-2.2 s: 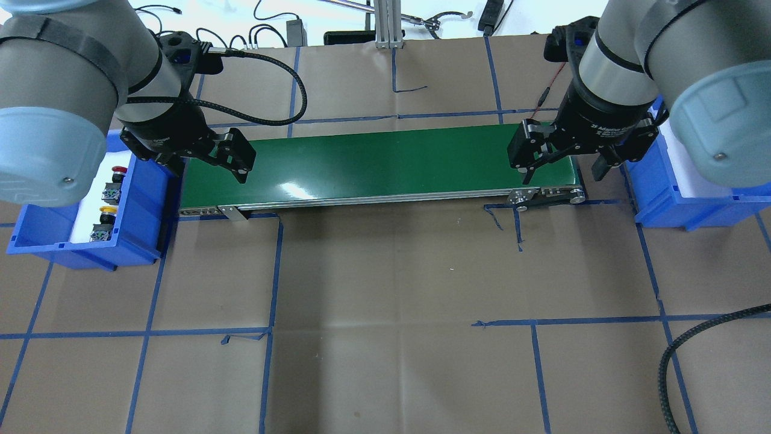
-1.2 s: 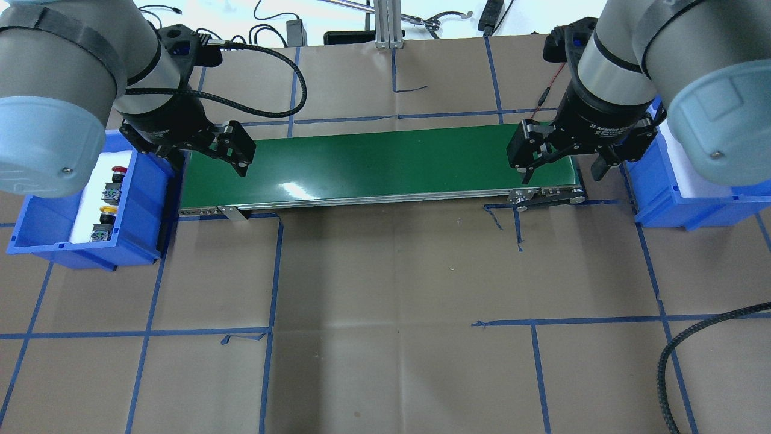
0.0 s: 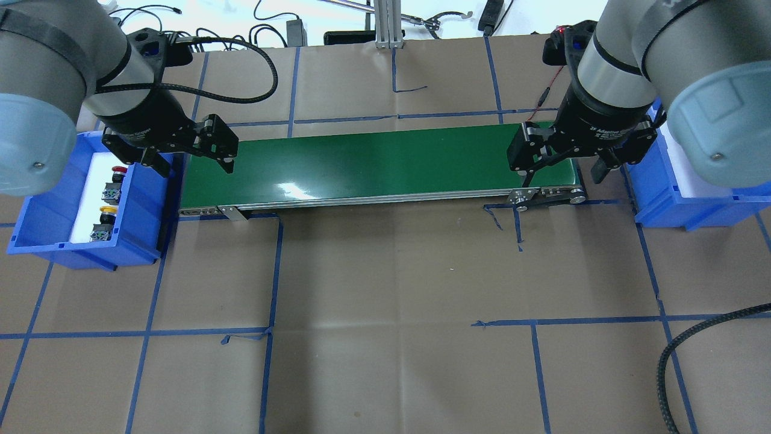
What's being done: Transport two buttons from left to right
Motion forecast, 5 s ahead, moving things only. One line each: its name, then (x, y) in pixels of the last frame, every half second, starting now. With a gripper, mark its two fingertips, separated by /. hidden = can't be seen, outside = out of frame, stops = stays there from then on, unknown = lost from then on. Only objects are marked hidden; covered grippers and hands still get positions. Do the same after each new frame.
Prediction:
yellow-capped push button: (104, 224) (104, 224) (104, 224) (104, 224) (104, 224) (104, 224) (104, 224) (104, 224) (103, 224) (99, 223) (75, 200)
robot's left gripper: (171, 172)/(229, 167) (135, 169)/(190, 160) (57, 176)/(109, 169) (29, 185)/(77, 181) (52, 198)/(96, 198) (64, 210)/(106, 211) (74, 216)/(114, 216) (89, 229)/(128, 228) (94, 232)/(124, 232) (94, 232)/(111, 232) (64, 212)/(83, 211)

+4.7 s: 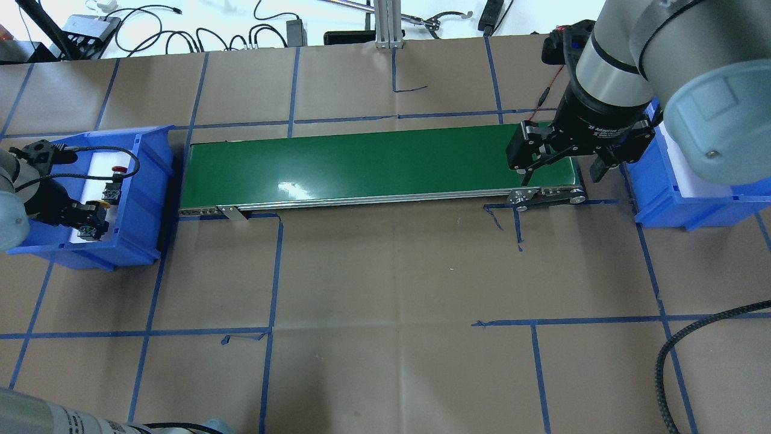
yellow-capped push button: (94, 221) (66, 191) (85, 153) (156, 141) (213, 155) (233, 166) (243, 171) (256, 169) (266, 168) (278, 166) (288, 166)
robot's left gripper: (87, 228)/(105, 227) (52, 202)/(71, 202) (68, 159)/(89, 159) (156, 142)/(177, 142) (211, 160)/(231, 160) (229, 177)/(247, 176) (224, 172)/(253, 170) (203, 152)/(249, 150) (179, 128)/(228, 125) (122, 127)/(171, 126) (45, 151)/(91, 153)

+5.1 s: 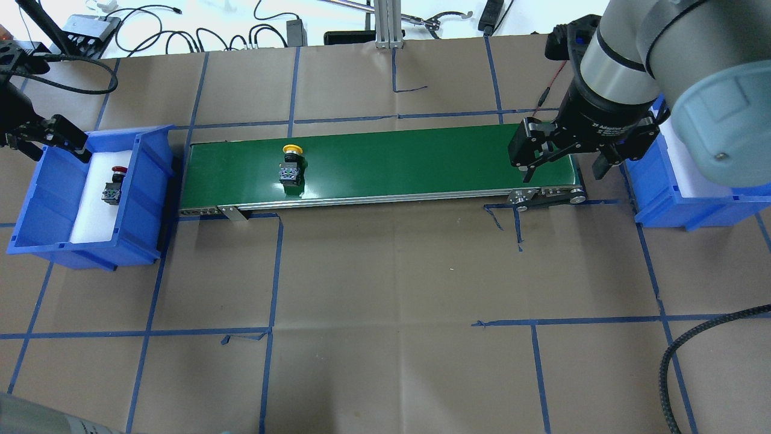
yellow-capped push button: (290, 166) (302, 165) (314, 164) (325, 163) (336, 162) (347, 161) (358, 161) (369, 160) (381, 159) (393, 158) (404, 158)
red-capped push button: (114, 186) (114, 186) (114, 186) (114, 186) (114, 186) (109, 182) (95, 173) (81, 164) (68, 157) (113, 146) (177, 143)
robot's left gripper: (40, 157)/(86, 158) (49, 165)/(91, 166) (69, 172)/(109, 173) (81, 180)/(120, 182) (90, 184)/(128, 186) (101, 185)/(123, 186) (97, 172)/(114, 173) (70, 161)/(89, 162) (53, 153)/(73, 154) (103, 145)/(123, 144) (168, 139)/(189, 137)
robot's right gripper: (527, 176)/(593, 174) (528, 176)/(594, 173) (529, 176)/(595, 173) (529, 176)/(596, 173) (529, 176)/(596, 174) (528, 178)/(595, 175) (527, 173)/(594, 171) (527, 172)/(593, 170) (521, 167)/(585, 165) (509, 151)/(568, 149) (506, 150)/(564, 147)

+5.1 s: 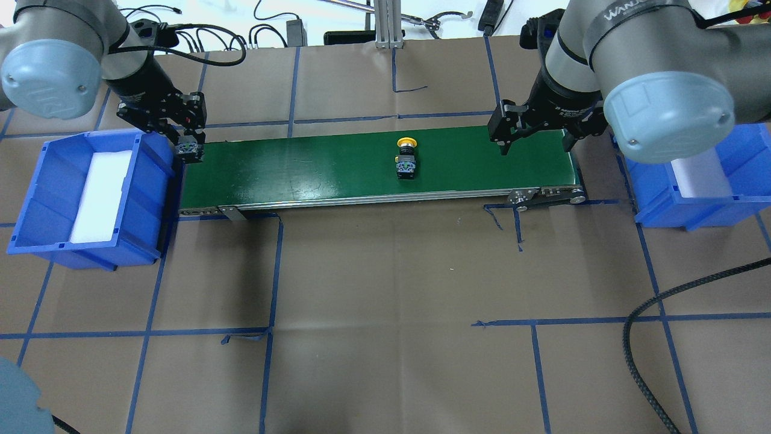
yellow-capped push button: (406, 158) (417, 157) (429, 157) (440, 156) (451, 155) (462, 155) (472, 154) (483, 154) (493, 152) (503, 151) (528, 138)
red-capped push button: (189, 142) (212, 153) (219, 162) (223, 168) (234, 169) (246, 169) (258, 169) (268, 168) (279, 167) (290, 167) (301, 166)
robot's left gripper: (178, 141)/(199, 139) (203, 153)/(223, 151) (211, 161)/(230, 160) (215, 167)/(234, 166) (201, 163)/(241, 161) (188, 152)/(233, 149) (192, 156)/(242, 153) (184, 174)/(240, 170) (178, 175)/(236, 172) (173, 169)/(231, 166) (171, 164)/(229, 162)
robot's right gripper: (506, 150)/(563, 147) (504, 154)/(561, 151) (499, 163)/(552, 161) (491, 157)/(541, 156) (485, 145)/(533, 145) (472, 136)/(517, 139) (465, 139)/(509, 145) (473, 148)/(516, 154) (479, 154)/(523, 159) (487, 160)/(522, 162) (513, 142)/(533, 142)

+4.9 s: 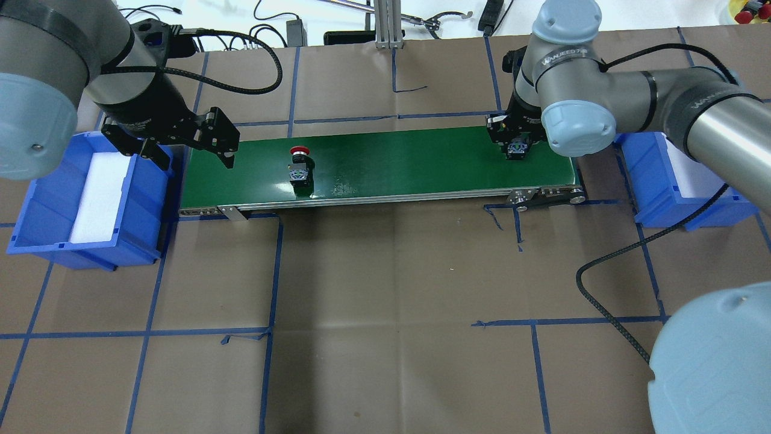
yellow-capped push button: (517, 142) (629, 98) (734, 96) (724, 122) (704, 153) (697, 170) (692, 178) stops
red-capped push button: (300, 166) (311, 165) (322, 164) (333, 164) (345, 163) (355, 163) (367, 162) (377, 162) (391, 160) (402, 159) (412, 159)
robot's left gripper: (170, 165)/(229, 162) (173, 162)/(232, 158) (184, 158)/(243, 155) (181, 160)/(239, 158) stops
robot's right gripper: (508, 146)/(528, 146) (605, 103)/(629, 102) (724, 105)/(749, 102) (716, 133)/(736, 130) (695, 163)/(714, 160) (688, 180)/(707, 178) (687, 185)/(708, 182) (701, 159)/(737, 153) (729, 86)/outside (638, 59)/(693, 54) (539, 66)/(593, 68)

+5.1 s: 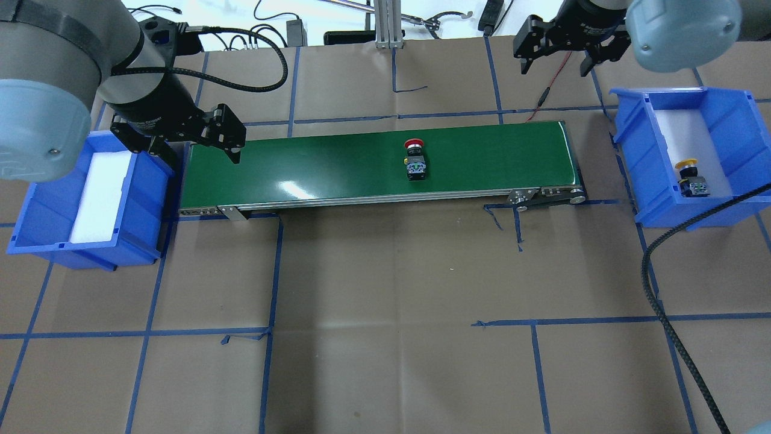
red-capped push button: (414, 159) (427, 158) (438, 158) (450, 157) (463, 156) (474, 156) (485, 155) (497, 155) (508, 154) (516, 154) (516, 152)
robot's right gripper: (526, 69)/(581, 72) (502, 99)/(554, 103) (500, 111)/(552, 114) (499, 120)/(550, 123) (498, 119)/(548, 122) (495, 127)/(543, 130) (490, 133)/(535, 135) (486, 140)/(530, 143) (486, 147)/(529, 149) (494, 154)/(523, 155) (517, 141)/(537, 141)

